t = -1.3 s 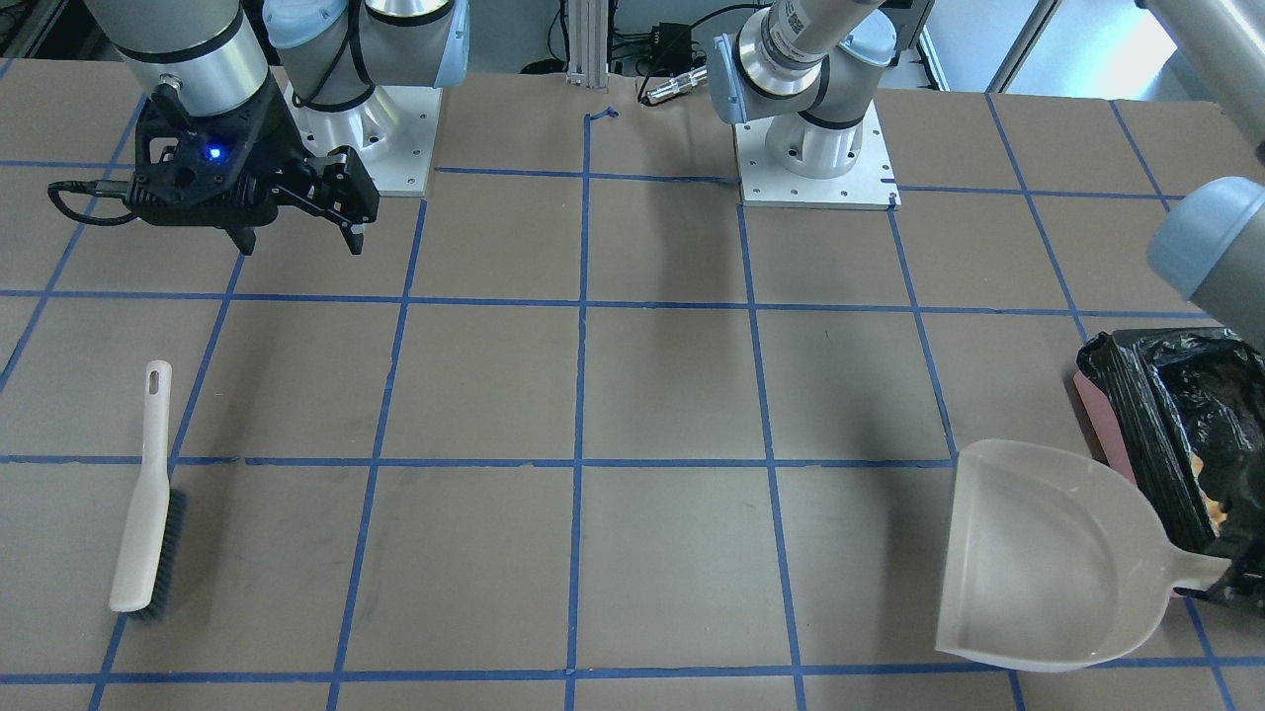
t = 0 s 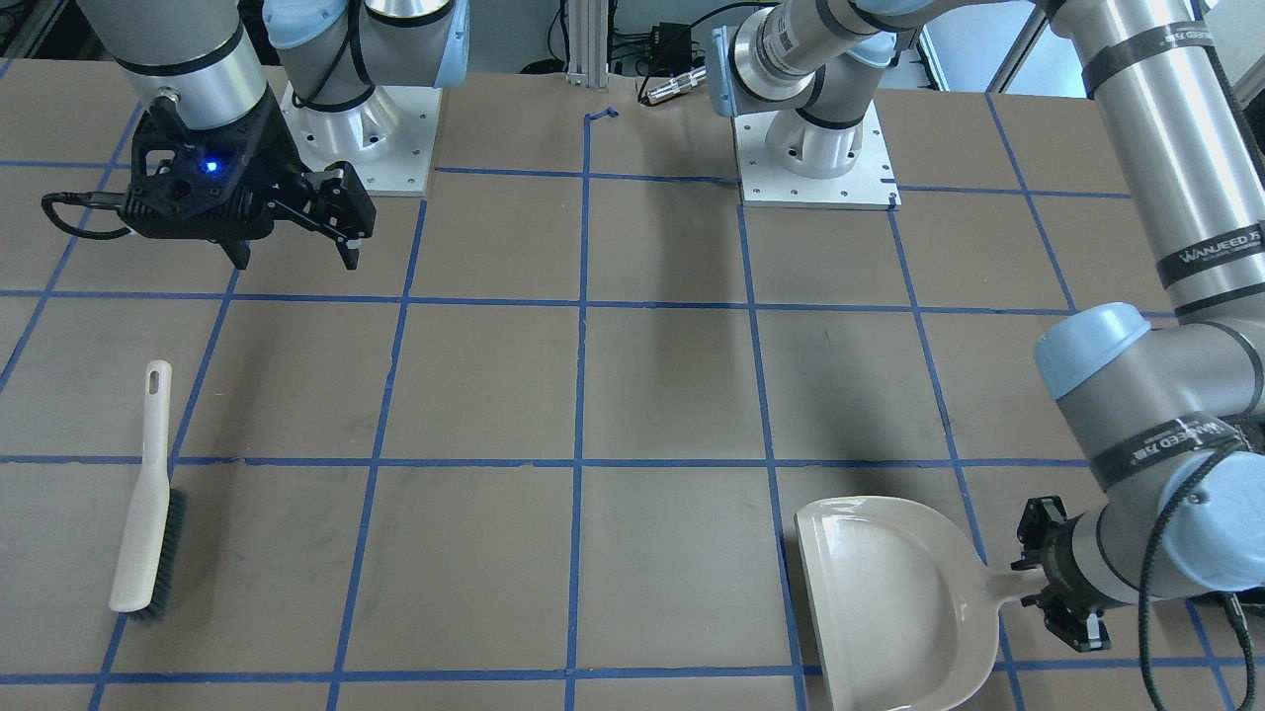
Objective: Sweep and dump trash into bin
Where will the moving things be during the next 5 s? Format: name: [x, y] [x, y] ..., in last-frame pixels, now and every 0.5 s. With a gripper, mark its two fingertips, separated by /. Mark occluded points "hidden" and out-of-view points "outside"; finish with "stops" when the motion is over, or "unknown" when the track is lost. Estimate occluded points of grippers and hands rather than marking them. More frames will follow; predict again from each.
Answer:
white plastic dustpan: [917, 598] [898, 582] [879, 565] [870, 557] stops
robot's left gripper: [1024, 569]/[1035, 599] [982, 555]/[988, 584] [965, 543]/[969, 572] [966, 535]/[971, 567] [968, 516]/[981, 588] [1012, 513]/[1029, 600] [1086, 514]/[1087, 604] [1143, 500]/[1107, 579] [1101, 438]/[1026, 491] [1019, 383]/[920, 407] [930, 316]/[831, 318]

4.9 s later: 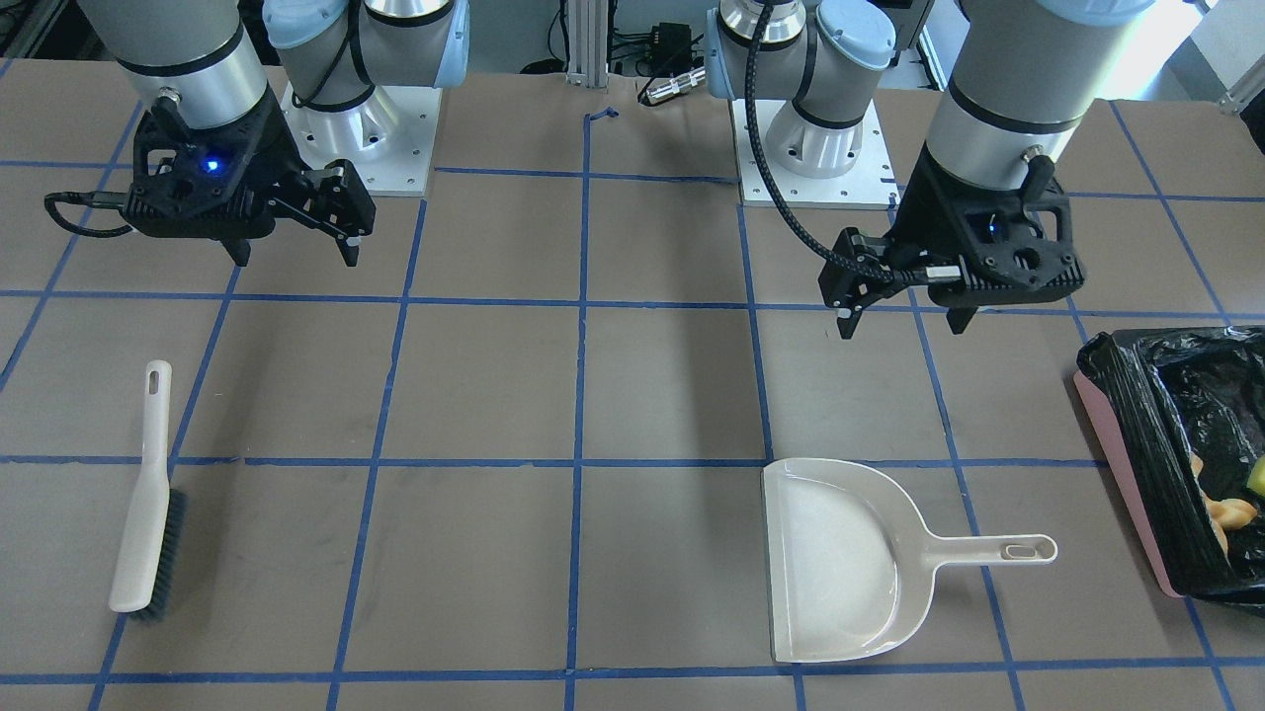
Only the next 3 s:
robot's left gripper: [947, 330]/[847, 336] [894, 283]/[796, 277] [879, 263]/[783, 253] [877, 266]/[782, 256] [880, 266]/[785, 256] [890, 280]/[793, 271] [889, 289]/[792, 281]

